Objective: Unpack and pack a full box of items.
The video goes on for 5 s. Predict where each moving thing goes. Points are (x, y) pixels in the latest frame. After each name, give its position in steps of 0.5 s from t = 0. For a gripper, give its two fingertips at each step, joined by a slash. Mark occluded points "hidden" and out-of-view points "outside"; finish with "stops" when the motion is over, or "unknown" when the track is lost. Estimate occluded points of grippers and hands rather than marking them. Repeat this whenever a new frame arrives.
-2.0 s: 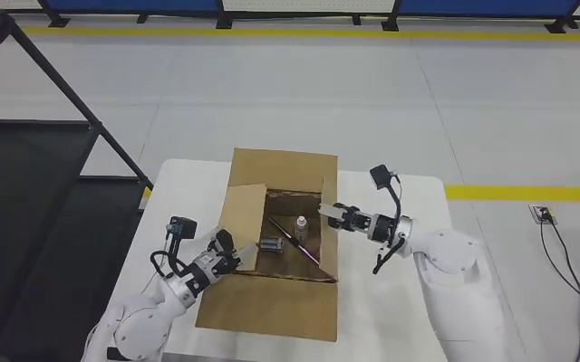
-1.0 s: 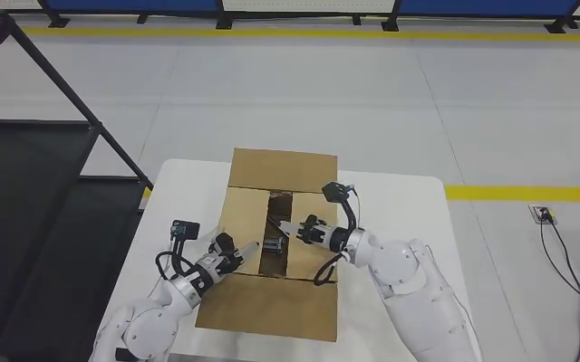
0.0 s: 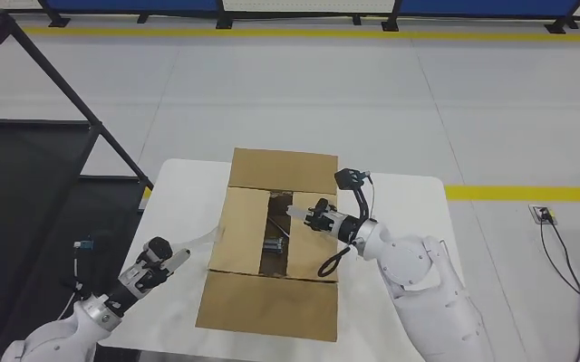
robot's left gripper: (164, 242)/(189, 253) (164, 241)/(189, 252) (178, 259)/(200, 275) (203, 307)/(212, 327) (221, 308)/(216, 324) (218, 285)/(200, 306) (217, 255)/(206, 263) (223, 249)/(225, 252) (227, 243)/(240, 245) (234, 242)/(253, 246) (237, 241)/(257, 246)
robot's right gripper: (286, 209)/(318, 207) (286, 209)/(318, 207) (293, 199)/(322, 198) (307, 185)/(332, 184) (312, 179)/(335, 181) (327, 162)/(348, 174) (322, 151)/(343, 169) (324, 148)/(332, 168) (327, 162)/(331, 176) (313, 194)/(327, 210) (311, 204)/(322, 221)

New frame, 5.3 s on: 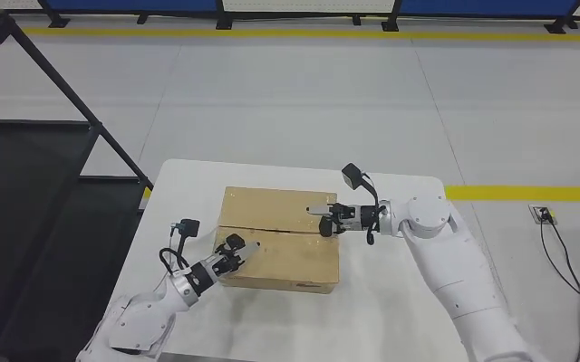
clear tape strip: (192, 243) (192, 243) (192, 243) (192, 243) (192, 243) (177, 229) (163, 215) (162, 206) (186, 200) (217, 200) (253, 220)
robot's left gripper: (239, 241)/(258, 245) (204, 232)/(214, 227) (194, 234)/(200, 223) (189, 267)/(185, 239) (199, 255)/(185, 224) (187, 230)/(165, 206) (177, 214)/(160, 196) (185, 209)/(169, 196) (206, 208)/(203, 198) (221, 208)/(228, 201) (235, 211)/(246, 206)

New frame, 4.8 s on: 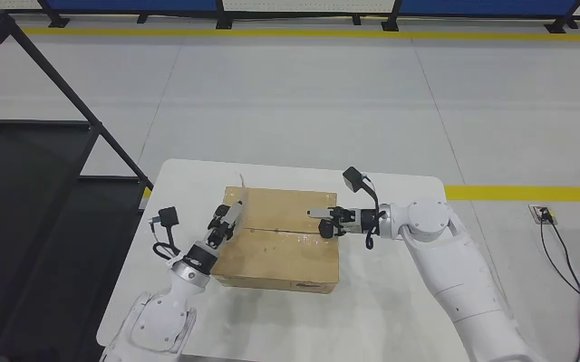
clear tape strip: (238, 211) (275, 234) (274, 232) (274, 232) (273, 230) (273, 230) (274, 232) stops
robot's left gripper: (230, 209)/(240, 204) (239, 211)/(251, 205) (241, 209)/(249, 203) (186, 210)/(170, 198) (226, 219)/(224, 204) (235, 222)/(235, 207) (239, 224)/(239, 209) (239, 223)/(239, 208) (227, 222)/(223, 207) (192, 225)/(178, 211) (178, 232)/(159, 219)
robot's right gripper: (309, 211)/(322, 228) (309, 211)/(322, 228) (309, 211)/(322, 228) (309, 211)/(322, 228) (311, 210)/(324, 225) (312, 201)/(321, 212) (296, 188)/(307, 206) (285, 213)/(307, 228) (289, 216)/(307, 229) (282, 226)/(287, 228) (268, 228)/(271, 229)

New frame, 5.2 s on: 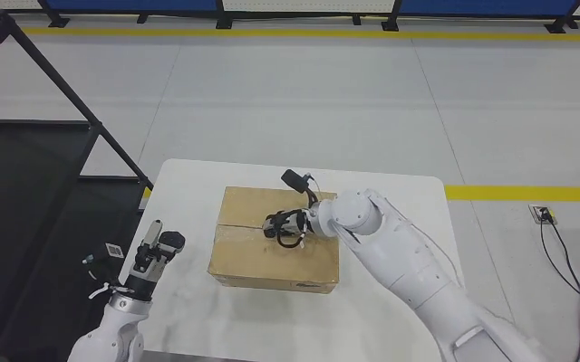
robot's left gripper: (176, 234)/(156, 222) (173, 241)/(150, 228) (171, 246)/(149, 233) (175, 245)/(155, 234) (178, 243)/(159, 233) (177, 242)/(157, 231) (179, 240)/(160, 228) (181, 238)/(162, 227) (184, 238)/(166, 226) (189, 238)/(173, 226) (194, 237)/(179, 225)
robot's right gripper: (262, 225)/(262, 226) (240, 224)/(240, 224) (221, 225)/(221, 225) (221, 231)/(221, 231) (233, 234)/(233, 234) (250, 233)/(250, 233) (265, 236)/(265, 236) (277, 234)/(277, 234) (290, 234)/(290, 234) (301, 232)/(302, 233) (315, 233)/(316, 233)

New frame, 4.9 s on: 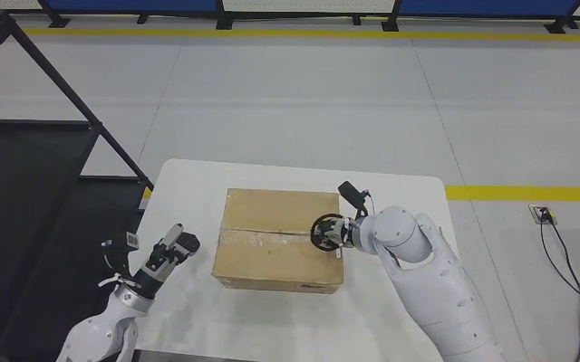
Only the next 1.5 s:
robot's right gripper: (312, 232)/(313, 233) (325, 230)/(325, 230) (345, 225)/(345, 225) (366, 215)/(373, 234)

